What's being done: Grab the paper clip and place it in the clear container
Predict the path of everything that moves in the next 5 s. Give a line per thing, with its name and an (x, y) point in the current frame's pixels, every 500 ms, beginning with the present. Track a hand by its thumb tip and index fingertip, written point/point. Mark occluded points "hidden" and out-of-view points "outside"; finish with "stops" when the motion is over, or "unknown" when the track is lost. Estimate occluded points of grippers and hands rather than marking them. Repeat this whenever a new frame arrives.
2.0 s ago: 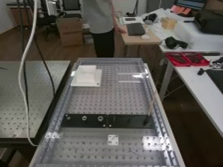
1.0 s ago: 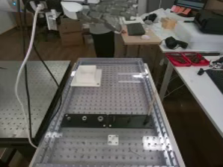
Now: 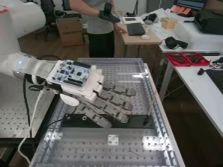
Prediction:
five-fingered robot hand: (105, 90)/(135, 93) (106, 110)/(132, 119) (111, 122)/(124, 126) (117, 130)/(124, 132) (117, 130)/(125, 132) (118, 131)/(125, 132) (119, 132)/(126, 132) (119, 133)/(126, 133) (119, 134)/(126, 134) (119, 136)/(125, 135) (120, 136)/(126, 136)
human hand, in black glove on the left: (115, 17)/(120, 20) (116, 24)/(121, 27) (118, 27)/(124, 30) (121, 30)/(125, 33) (121, 31)/(125, 33) (121, 32)/(125, 34) (121, 33)/(125, 35) (121, 33)/(125, 36) stops

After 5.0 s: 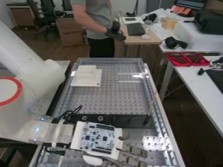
five-fingered robot hand: (120, 136)/(126, 136) (120, 137)/(126, 136) (118, 126)/(125, 126) (111, 79)/(118, 77) (117, 67)/(124, 64) (122, 54)/(130, 52) (127, 42)/(135, 39) (131, 54)/(138, 52) (133, 63)/(140, 61) (131, 55)/(141, 51) (125, 33)/(142, 26)
human hand, in black glove on the left: (121, 35)/(125, 37) (121, 34)/(125, 36) (121, 27)/(124, 28) (119, 12)/(123, 12) (120, 11)/(124, 11) (121, 11)/(125, 11) (122, 10)/(125, 11) (123, 14)/(127, 15) (124, 16)/(128, 17) (123, 10)/(127, 10) outside
human hand, bare on the right: (118, 34)/(124, 34) (118, 34)/(124, 34) (117, 34)/(123, 34) (117, 34)/(123, 34) (117, 34)/(123, 34) (117, 34)/(123, 34) (117, 34)/(123, 34) (117, 34)/(123, 33) (118, 33)/(125, 32) (123, 30)/(130, 29) (125, 30)/(134, 28)

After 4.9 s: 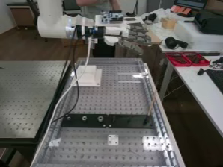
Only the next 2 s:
five-fingered robot hand: (127, 35)/(143, 28) (117, 24)/(139, 17) (111, 19)/(136, 12) (111, 21)/(134, 15) (111, 20)/(135, 15)
human hand, bare on the right: (125, 30)/(133, 28) (127, 31)/(135, 29) (126, 31)/(134, 29) (123, 31)/(130, 30) (119, 34)/(125, 33)

